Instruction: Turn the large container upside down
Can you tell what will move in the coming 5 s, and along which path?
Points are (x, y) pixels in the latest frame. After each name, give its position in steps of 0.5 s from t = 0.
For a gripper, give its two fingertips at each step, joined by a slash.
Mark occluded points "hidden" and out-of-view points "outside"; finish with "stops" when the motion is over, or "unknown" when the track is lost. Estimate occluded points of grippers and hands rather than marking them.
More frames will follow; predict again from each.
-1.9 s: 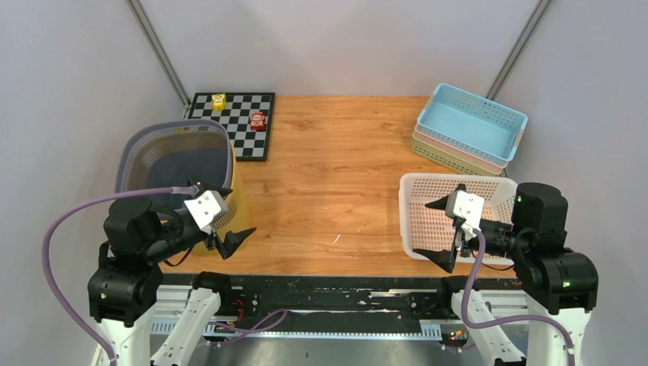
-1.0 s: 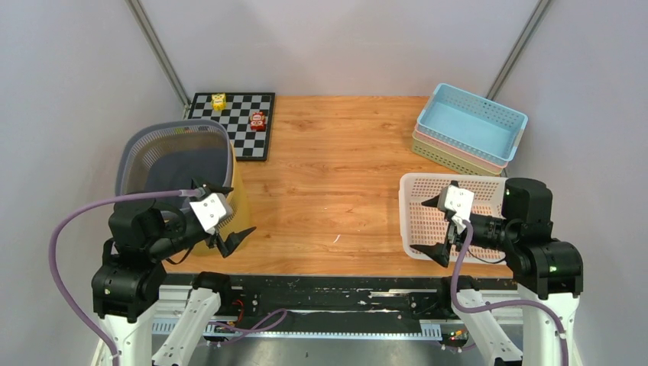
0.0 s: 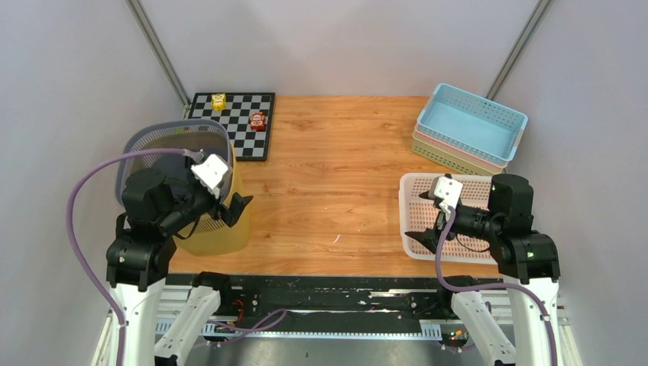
robot's left gripper: (226, 167)/(253, 193) (225, 157)/(254, 176) (218, 152)/(242, 165) (221, 158)/(241, 169) (213, 169)/(229, 177) (194, 170)/(225, 185) (202, 150)/(236, 177) (256, 120)/(282, 152) (296, 154)/(309, 188) (304, 172)/(311, 207) (306, 175)/(312, 211)
robot's right gripper: (405, 230)/(418, 196) (405, 218)/(421, 187) (405, 215)/(422, 185) (405, 214)/(422, 185) (405, 214)/(423, 185) (408, 198)/(430, 177) (397, 199)/(418, 184) (395, 203)/(416, 189) (395, 204)/(415, 191) (394, 206)/(409, 197) (392, 206)/(406, 198)

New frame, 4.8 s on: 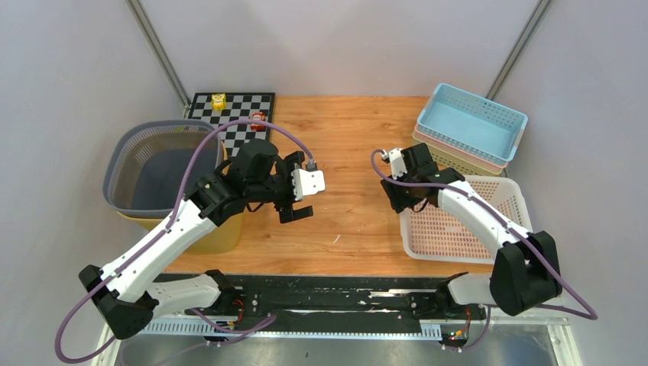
stack of blue, pink and green baskets: (469, 130) (469, 130) (469, 130) (469, 130) (424, 126) (378, 122) (351, 121) (344, 122) stops
robot's left gripper: (306, 175)/(311, 210) (305, 175)/(311, 211) (303, 173)/(309, 209) (299, 175)/(305, 209) (298, 172)/(305, 206) (291, 164)/(301, 197) (284, 160)/(296, 193) (283, 159)/(296, 192) (285, 164)/(296, 198) (281, 185)/(289, 219) (283, 185)/(290, 219)
robot's right gripper: (393, 206)/(407, 198) (393, 197)/(414, 183) (416, 125)/(442, 115) (404, 121)/(427, 121) (386, 126)/(406, 126) (325, 136)/(344, 130) (292, 142)/(308, 136) (354, 136)/(375, 111) (390, 192)/(411, 172) (390, 202)/(409, 187) (390, 209)/(405, 197)

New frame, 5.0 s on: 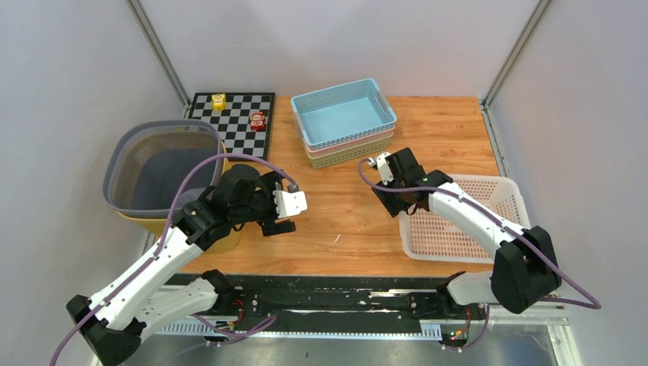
large white perforated basket: (463, 217) (455, 209) (456, 198) (457, 189) (447, 187) (436, 190) (427, 195) (405, 198) (389, 208) (380, 216) (375, 220)
robot's left gripper: (283, 185)/(290, 218) (283, 186)/(290, 220) (283, 186)/(290, 220) (284, 187)/(291, 220) (288, 185)/(294, 218) (305, 170)/(304, 208) (315, 177)/(310, 214) (323, 173)/(317, 212) (326, 176)/(319, 213) (329, 185)/(321, 218) (332, 190)/(325, 216)
robot's right gripper: (390, 209)/(405, 198) (384, 211)/(392, 203) (390, 214)/(403, 200) (403, 215)/(406, 212) (407, 202)/(410, 198) (408, 200)/(410, 197) (402, 205)/(404, 201) (388, 207)/(389, 203) (377, 220)/(377, 215) (374, 228)/(373, 223) (372, 231)/(371, 226)

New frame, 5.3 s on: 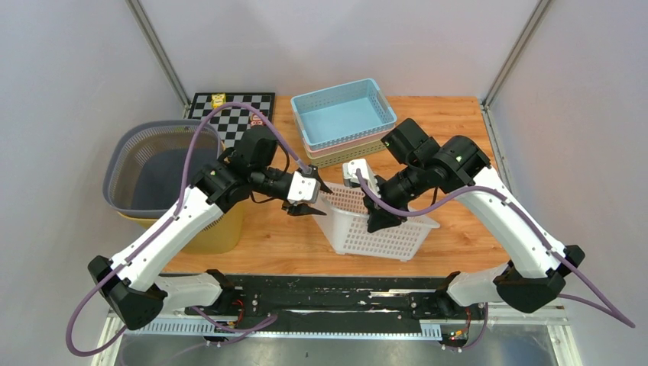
large white perforated basket: (373, 220) (371, 220) (370, 220) (368, 219) (366, 215) (365, 214) (364, 211) stops
robot's left gripper: (332, 194)/(327, 214) (331, 201)/(329, 206) (332, 202)/(331, 205) (332, 206)/(331, 209) (323, 203)/(322, 205) (316, 197)/(315, 199) (315, 191)/(315, 192) (316, 189)/(316, 191) (316, 188)/(316, 190) (315, 187)/(315, 189) (315, 183)/(315, 184)
robot's right gripper: (368, 230)/(367, 226) (368, 230)/(367, 226) (370, 229)/(369, 220) (378, 218)/(379, 191) (388, 193)/(396, 158) (421, 176)/(432, 141) (420, 193)/(424, 160) (439, 193)/(445, 161) (425, 203)/(427, 177) (421, 196)/(422, 189) (422, 199)/(422, 198)

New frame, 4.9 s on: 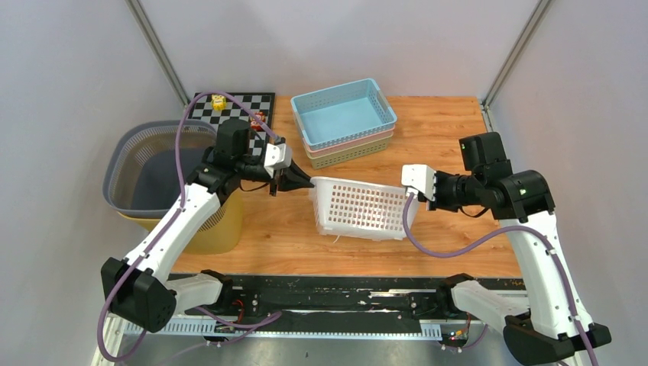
large white perforated basket: (363, 208) (363, 208) (361, 213) (361, 211) (364, 203) (366, 193) (368, 184) (379, 169) (394, 160) (402, 156) (407, 155)
robot's left gripper: (315, 184)/(315, 185) (315, 178)/(315, 185) (312, 164)/(314, 194) (305, 154)/(312, 186) (298, 148)/(309, 179) (285, 139)/(300, 169) (280, 153)/(291, 186) (277, 179)/(282, 214) (277, 190)/(280, 225) stops
robot's right gripper: (421, 197)/(422, 196) (420, 199)/(420, 199) (419, 198)/(419, 197) (418, 198)/(418, 197) (420, 197)/(421, 196) (421, 194)/(421, 194) (420, 189)/(420, 188) (427, 179)/(428, 179) (440, 172)/(441, 172) (447, 168)/(448, 168) (455, 171)/(455, 171)

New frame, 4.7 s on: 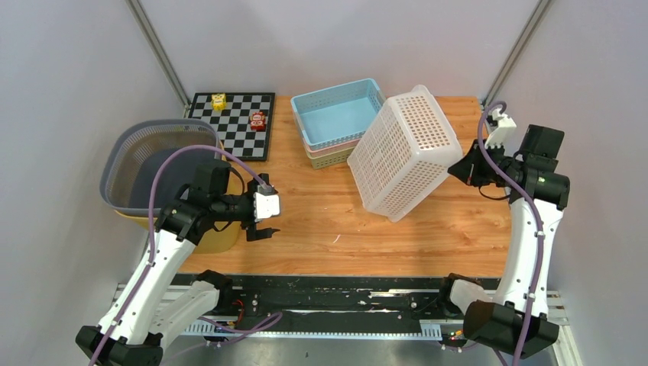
large white perforated basket: (404, 155) (410, 156) (417, 158) (419, 160) (414, 164) (407, 168) (398, 172) (387, 187) (385, 203) (387, 207) (393, 213)
robot's right gripper: (450, 169)/(451, 169) (457, 174)/(458, 174) (464, 179)/(464, 179) (467, 183)/(467, 184) (461, 188)/(461, 189) (456, 191)/(456, 191) (450, 195)/(450, 195) (443, 192)/(444, 192) (445, 195)/(446, 195) (447, 202)/(447, 202) (455, 205)/(455, 205)

